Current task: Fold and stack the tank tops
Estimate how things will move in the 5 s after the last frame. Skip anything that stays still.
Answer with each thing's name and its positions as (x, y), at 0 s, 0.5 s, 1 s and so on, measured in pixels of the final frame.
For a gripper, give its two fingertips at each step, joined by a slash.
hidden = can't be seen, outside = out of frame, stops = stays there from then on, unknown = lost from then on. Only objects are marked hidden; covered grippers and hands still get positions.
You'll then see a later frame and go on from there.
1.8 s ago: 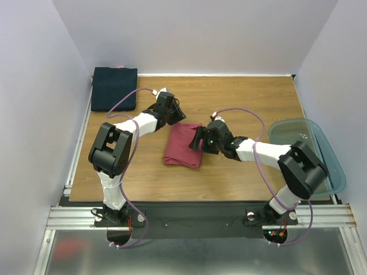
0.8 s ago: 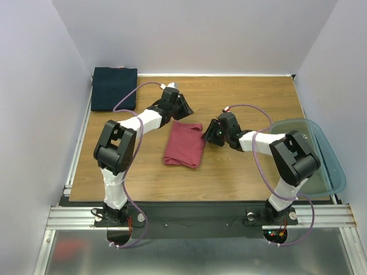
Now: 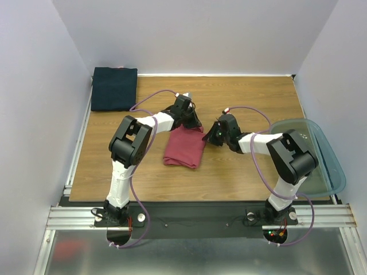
folded maroon tank top: (185, 146) (185, 144) (185, 142) (186, 142) (186, 141) (187, 137) stops
robot's left gripper: (201, 125)/(202, 124) (203, 123)/(203, 123) (204, 123)/(204, 123) (199, 121)/(202, 120) (195, 106)/(196, 106) (192, 111)/(192, 111) (190, 117)/(191, 117) (179, 103)/(183, 101) (181, 132)/(181, 132) (185, 143)/(185, 143) (182, 143)/(186, 141)
robot's right gripper: (203, 139)/(204, 139) (198, 128)/(199, 128) (200, 126)/(200, 126) (200, 128)/(201, 128) (200, 124)/(200, 125) (196, 117)/(196, 117) (196, 119)/(196, 119) (194, 116)/(205, 115) (193, 110)/(198, 110) (194, 117)/(197, 117) (197, 117)/(203, 117)

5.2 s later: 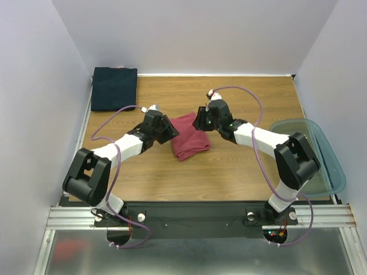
folded maroon tank top: (189, 136) (189, 136) (189, 136) (190, 135) (170, 113) (148, 96) (131, 88) (119, 87) stops
robot's left gripper: (172, 137)/(180, 133) (171, 146)/(179, 141) (174, 142)/(182, 137) (179, 138)/(179, 138) (159, 114)/(159, 114) (137, 86)/(138, 86) (115, 84)/(115, 83) (102, 86)/(102, 86) (99, 88)/(107, 84) (98, 81)/(110, 74) (138, 94)/(151, 89)
robot's right gripper: (194, 124)/(200, 124) (198, 145)/(202, 145) (198, 145)/(202, 145) (195, 144)/(204, 145) (194, 141)/(209, 142) (196, 142)/(211, 142) (196, 145)/(211, 145) (196, 146)/(211, 145) (196, 146)/(211, 145) (197, 144)/(213, 143) (199, 139)/(215, 139)

